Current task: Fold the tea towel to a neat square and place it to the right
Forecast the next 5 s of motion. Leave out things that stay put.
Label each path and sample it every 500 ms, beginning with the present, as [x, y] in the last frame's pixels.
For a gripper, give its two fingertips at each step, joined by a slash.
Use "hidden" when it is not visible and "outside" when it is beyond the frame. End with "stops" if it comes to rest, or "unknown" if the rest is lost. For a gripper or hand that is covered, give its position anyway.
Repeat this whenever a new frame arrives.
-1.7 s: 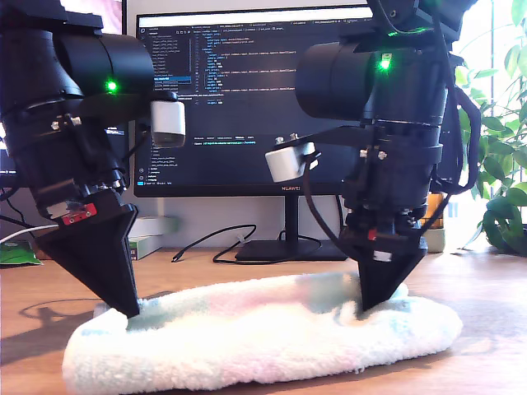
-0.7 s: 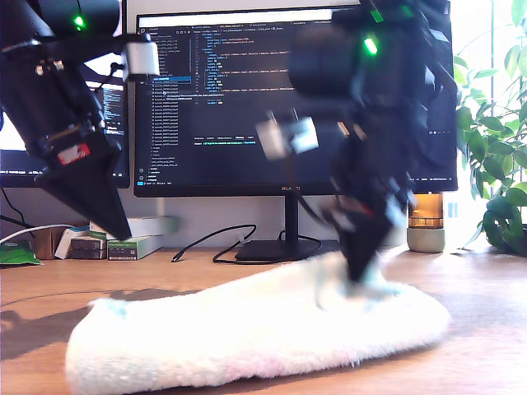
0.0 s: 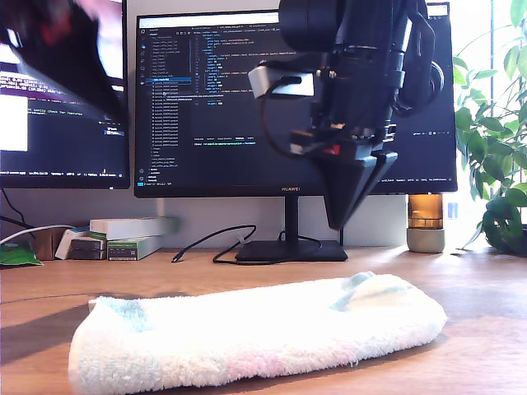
left gripper: [122, 123]/[127, 118] outside outside [115, 188]/[120, 183] [124, 246]/[130, 241] [135, 318]/[143, 314] [148, 344]/[158, 339] [163, 359]/[173, 352] [178, 369]/[188, 361] [193, 360]/[202, 354] [203, 324]/[212, 319]
right gripper: [331, 228]/[338, 230] [357, 151]/[364, 154] [380, 104]/[386, 108] [393, 174]/[399, 181] [387, 233]/[394, 240] [377, 288]/[385, 297] [349, 296]/[356, 303] [316, 291]/[321, 297] [287, 287]/[292, 291] [277, 284]/[282, 289] [285, 262]/[291, 266]

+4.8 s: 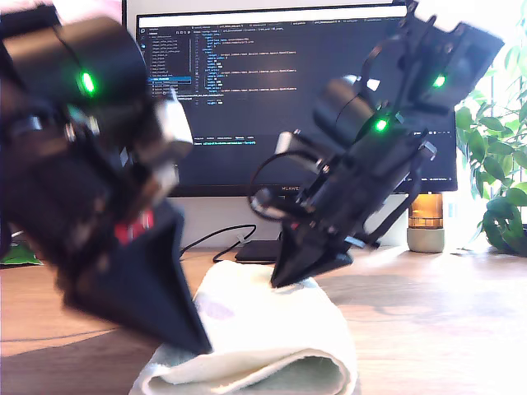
pastel tea towel: [254, 333] [254, 333] [254, 333] [254, 333] [254, 333] [254, 333] [250, 333] [245, 335] [222, 336] [197, 318] [199, 279]
left gripper: [202, 355]/[211, 351] [204, 277]/[213, 272] [207, 199]/[215, 193] [212, 223]/[220, 216] [218, 272]/[225, 263] [223, 322]/[230, 310] [221, 326]/[228, 314] [220, 327]/[228, 315] stops
right gripper: [271, 283]/[276, 287] [307, 229]/[313, 234] [343, 175]/[349, 180] [345, 206]/[368, 231] [338, 258]/[381, 308] [332, 309]/[395, 384] [324, 338]/[360, 390] [318, 362]/[336, 393] [280, 360]/[289, 378] [247, 312]/[253, 326] [254, 225]/[260, 240]

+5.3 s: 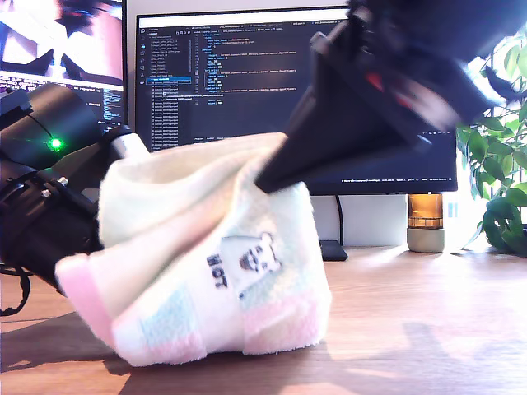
pastel tea towel: [210, 259] [212, 303] [229, 288] [232, 301] [233, 308] [233, 307] [234, 312] [236, 320] [236, 320] [239, 318] [241, 317]
left gripper: [218, 329]/[226, 318] [218, 331]/[226, 319] [217, 332]/[224, 320] [208, 337]/[216, 326] [178, 308]/[185, 298] [158, 241]/[165, 232] [185, 255]/[192, 246] [206, 302]/[213, 295] [206, 304]/[213, 297] [210, 302]/[217, 296] [214, 301]/[220, 294]
right gripper: [255, 181]/[264, 192] [257, 258]/[266, 267] [275, 249]/[283, 257] [274, 285]/[280, 290] [268, 298]/[275, 303] [268, 297]/[276, 303] [268, 297]/[276, 303] [267, 291]/[275, 296] [260, 274]/[267, 279] [246, 254]/[253, 259] [232, 234]/[239, 240]

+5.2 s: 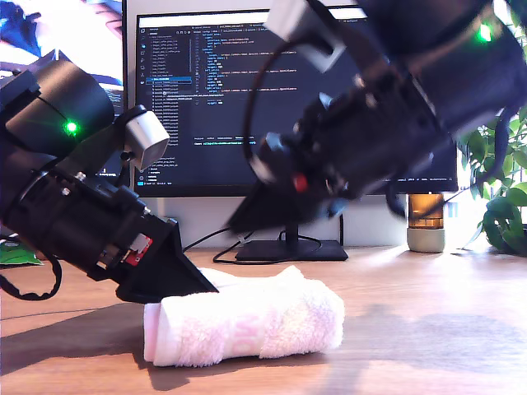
pastel tea towel: [242, 317] [244, 317] [245, 317] [230, 320] [271, 315] [355, 302] [450, 306] [523, 323] [523, 322] [523, 319] [524, 317]
left gripper: [215, 300]/[221, 294] [210, 255]/[217, 247] [186, 237]/[194, 229] [156, 211]/[163, 203] [134, 195]/[142, 187] [118, 196]/[127, 187] [114, 195]/[123, 186] [123, 189]/[131, 181] [129, 181]/[137, 170] [138, 154]/[146, 143] [129, 130]/[136, 121]
right gripper: [226, 225]/[234, 232] [232, 220]/[239, 228] [239, 251]/[245, 259] [226, 292]/[233, 300] [264, 301]/[271, 307] [344, 289]/[353, 294] [437, 291]/[445, 295] [525, 298]/[525, 303] [518, 281]/[519, 286] [472, 207]/[478, 212] [450, 153]/[459, 157]

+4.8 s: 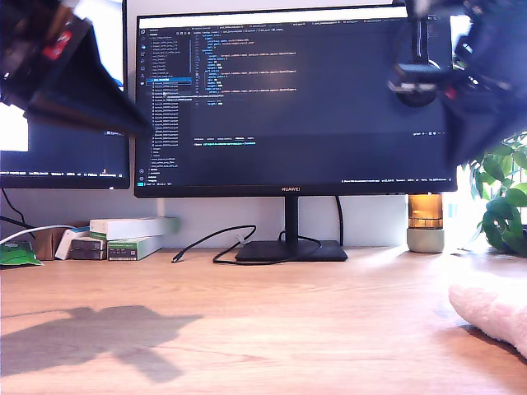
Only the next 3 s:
left gripper: [143, 137]/[152, 128] [107, 118]/[114, 111] [49, 120]/[55, 113] [30, 146]/[35, 137] outside outside outside
right gripper: [445, 163]/[454, 167] [459, 138]/[466, 142] [516, 154]/[523, 158] outside outside outside outside

